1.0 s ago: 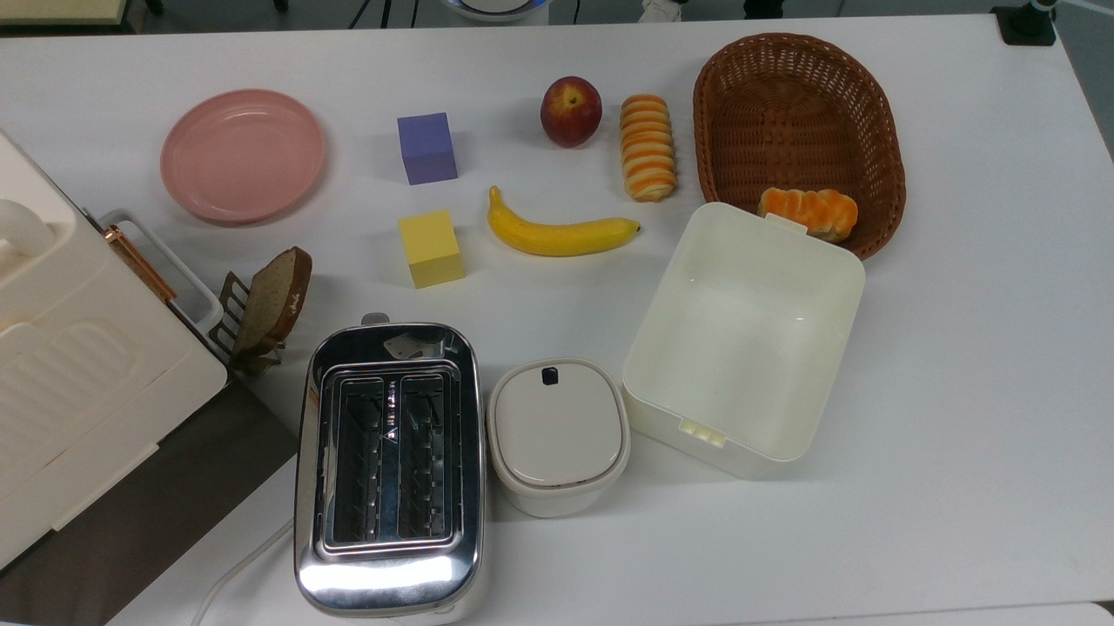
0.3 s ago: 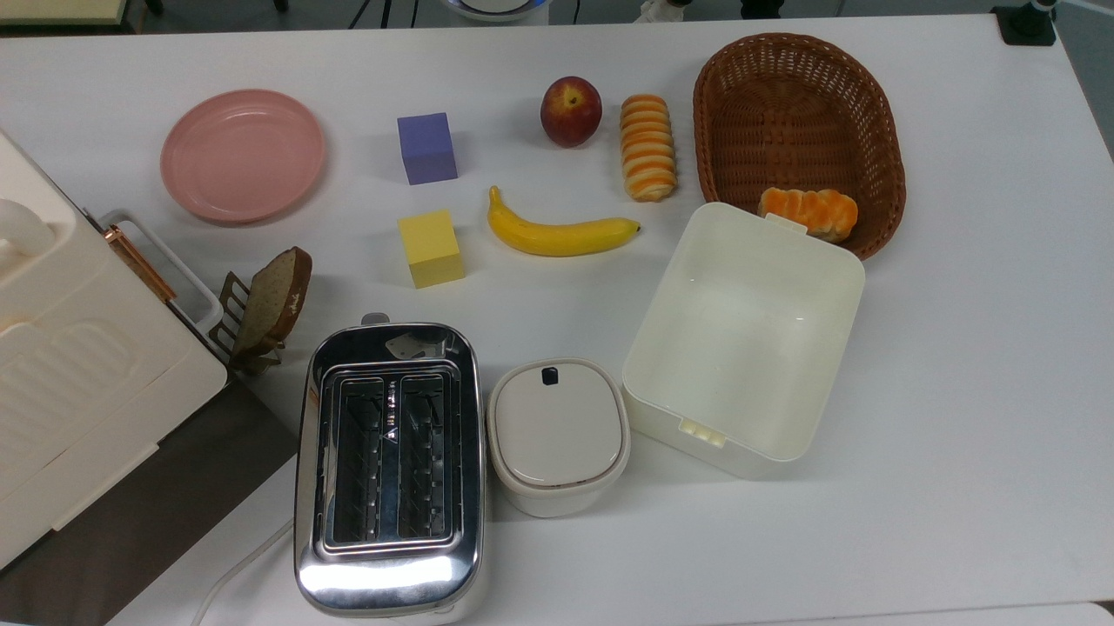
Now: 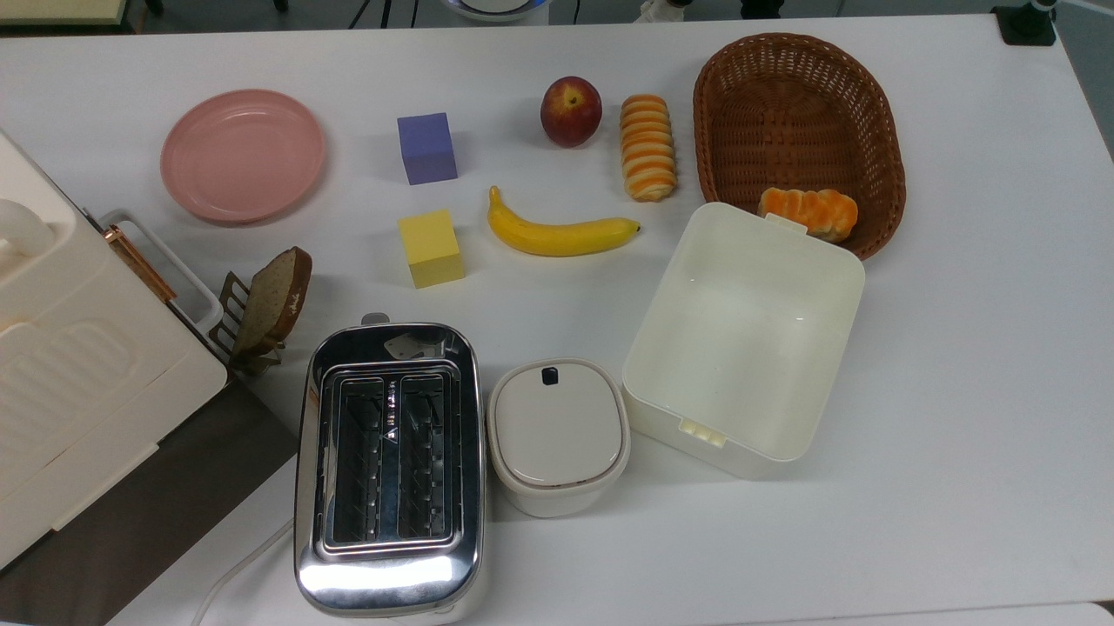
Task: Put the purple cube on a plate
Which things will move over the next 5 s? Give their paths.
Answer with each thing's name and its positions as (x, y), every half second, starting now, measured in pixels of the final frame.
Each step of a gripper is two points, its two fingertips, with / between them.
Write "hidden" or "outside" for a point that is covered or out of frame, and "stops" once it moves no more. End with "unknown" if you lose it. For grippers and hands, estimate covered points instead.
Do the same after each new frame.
purple cube: (426, 148) (426, 148) (426, 148) (425, 148) (425, 148) (425, 148) (425, 148) (425, 151) (278, 135) (235, 153) (239, 163)
gripper: outside (359, 89)/(449, 84) (398, 117)/(474, 105) (365, 139)/(435, 129) (358, 129)/(430, 120) (392, 117)/(465, 105) (399, 140)/(469, 128) (408, 154)/(452, 147) (260, 124)/(312, 125) (211, 151)/(261, 155) (187, 99)/(269, 102)

